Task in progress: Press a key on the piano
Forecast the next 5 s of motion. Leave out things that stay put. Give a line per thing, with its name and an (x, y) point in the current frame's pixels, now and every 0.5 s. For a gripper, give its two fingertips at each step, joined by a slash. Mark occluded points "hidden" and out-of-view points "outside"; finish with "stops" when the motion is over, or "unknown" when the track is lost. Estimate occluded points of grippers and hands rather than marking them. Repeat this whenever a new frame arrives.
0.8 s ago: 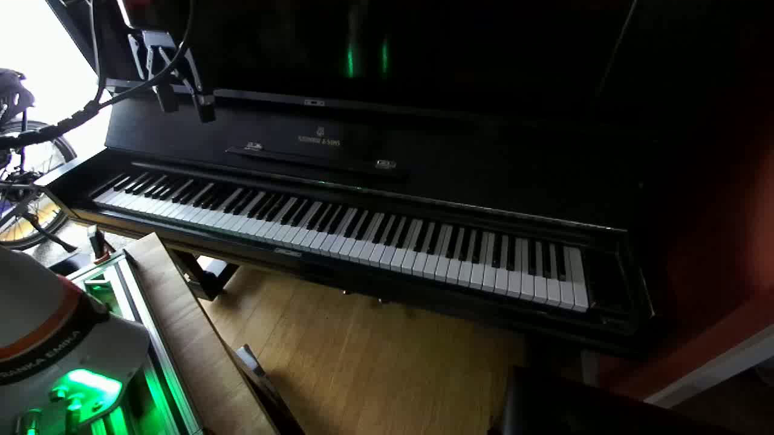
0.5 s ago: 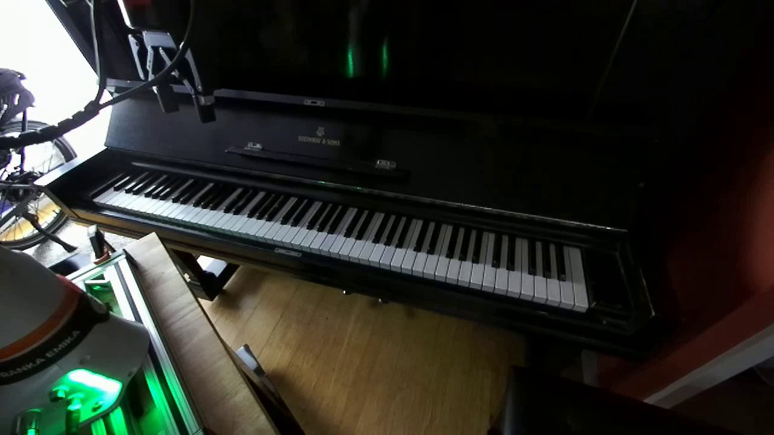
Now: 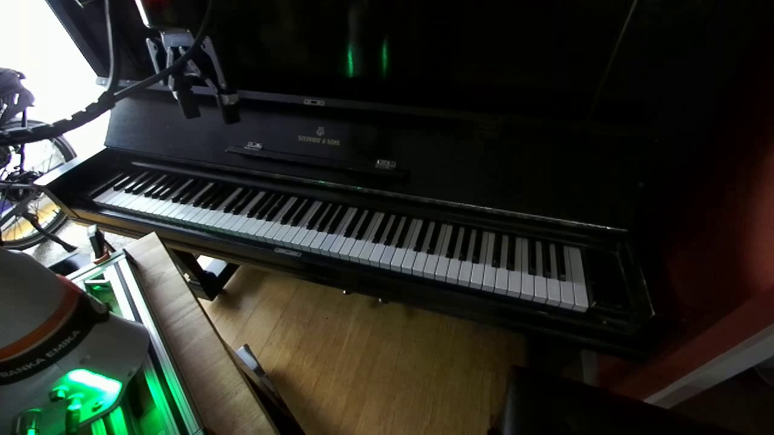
gripper: (233, 123)/(196, 119) (333, 118)/(276, 127) (343, 116)/(284, 127) (343, 116)/(284, 127) (392, 202)/(329, 201) (450, 261)/(389, 253) (453, 262)/(394, 254) (449, 285)/(398, 271) (470, 293)/(442, 286) (468, 285)/(468, 285) (476, 282)/(476, 282)

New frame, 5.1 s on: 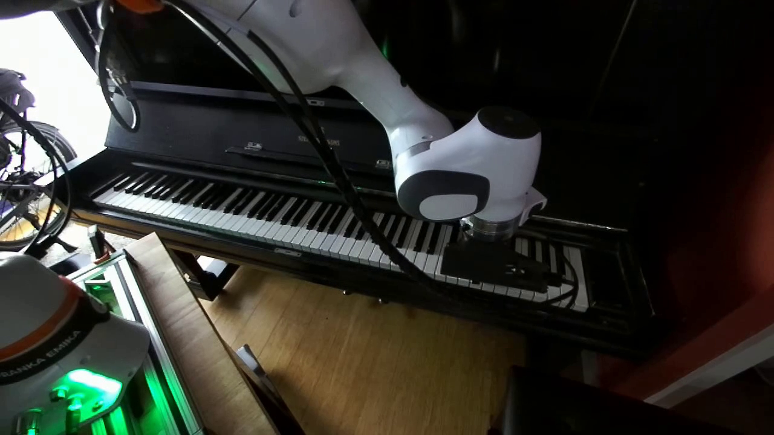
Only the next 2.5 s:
gripper: (476, 281)/(476, 281) (479, 281)/(478, 281) (479, 283)/(478, 283) (480, 282)/(479, 281) (492, 258)/(486, 258) (502, 239)/(468, 235)

